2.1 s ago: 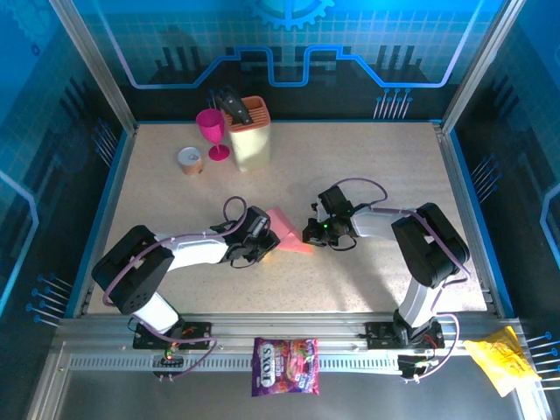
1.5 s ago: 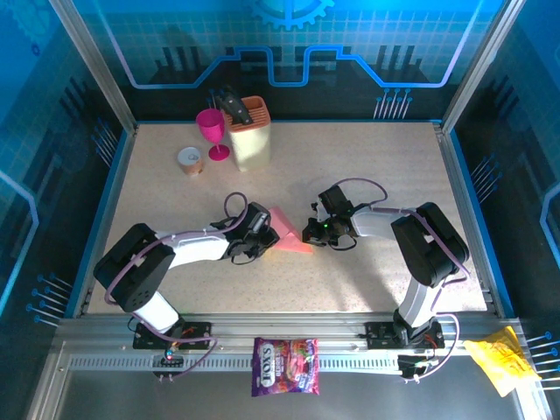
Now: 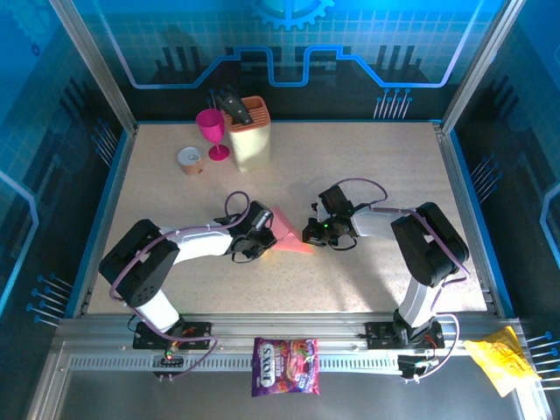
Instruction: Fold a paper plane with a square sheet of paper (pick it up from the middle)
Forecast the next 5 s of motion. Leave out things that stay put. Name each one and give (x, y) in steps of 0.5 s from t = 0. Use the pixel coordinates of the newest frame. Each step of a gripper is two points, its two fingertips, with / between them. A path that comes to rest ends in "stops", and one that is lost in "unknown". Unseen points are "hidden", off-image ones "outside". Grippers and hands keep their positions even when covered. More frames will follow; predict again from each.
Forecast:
robot's left gripper: (266, 247)/(272, 242) (275, 241)/(280, 237) (277, 237)/(282, 232) (272, 236)/(278, 232) (268, 233)/(273, 230) (265, 238)/(272, 233) (268, 236)/(275, 231) (265, 239)/(271, 235) (268, 237)/(275, 232) stops

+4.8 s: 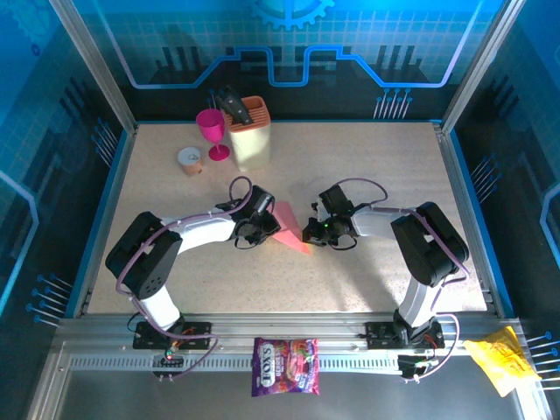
robot's right gripper: (304, 241)/(304, 241) (304, 241)/(304, 241) (304, 241)/(304, 241) (304, 241)/(304, 241) (304, 241)/(304, 241) (304, 241)/(304, 241) (305, 241)/(305, 241) (292, 233)/(292, 233) (287, 237)/(287, 237) (295, 228)/(303, 228) (293, 242)/(305, 236)

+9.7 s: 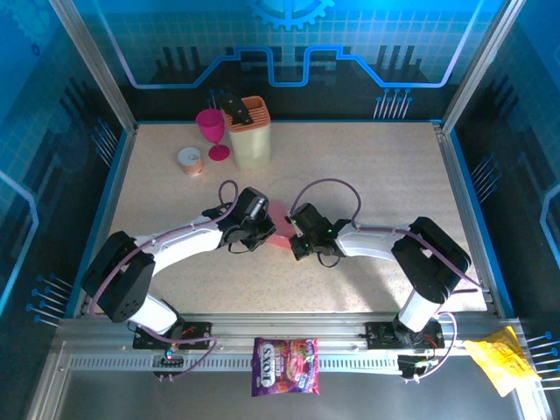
robot's left gripper: (271, 232)/(271, 232) (267, 232)/(271, 228) (260, 228)/(265, 224) (277, 231)/(278, 230) (297, 226)/(298, 226) (298, 228)/(298, 228) (299, 224)/(299, 224) (302, 222)/(302, 222) (299, 226)/(300, 225) (297, 223)/(297, 223) (294, 225)/(294, 225)

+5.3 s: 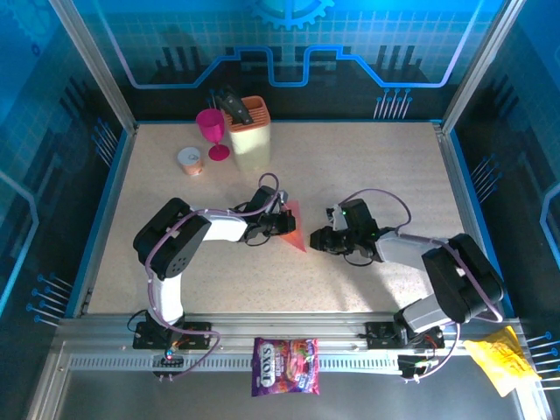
robot's right gripper: (309, 243)/(314, 244) (296, 237)/(296, 237) (292, 236)/(292, 236) (295, 242)/(295, 242) (299, 247)/(299, 247) (297, 254)/(297, 254) (299, 263)/(299, 263) (316, 267)/(316, 267) (295, 243)/(295, 243) stops

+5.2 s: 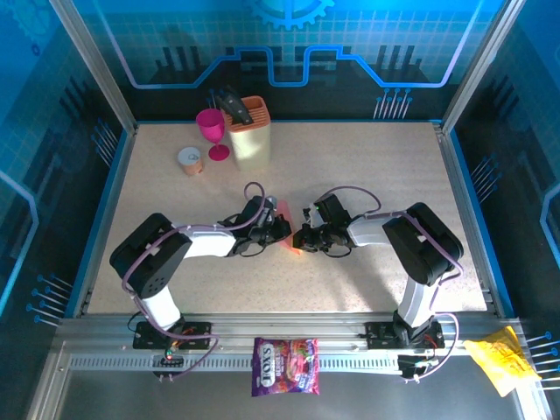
robot's left gripper: (289, 229)/(289, 229) (290, 234)/(290, 233) (285, 230)/(286, 230) (279, 223)/(279, 223) (271, 217)/(272, 216) (260, 208)/(261, 207) (240, 191)/(240, 191) (278, 199)/(278, 198) (275, 214)/(276, 214) stops
robot's right gripper: (293, 247)/(293, 247) (293, 247)/(293, 247) (293, 248)/(293, 248) (292, 248)/(292, 248) (290, 248)/(291, 248) (290, 248)/(290, 248) (290, 248)/(290, 248) (289, 247)/(289, 247) (291, 250)/(291, 250) (311, 267)/(316, 268) (298, 249)/(307, 252)

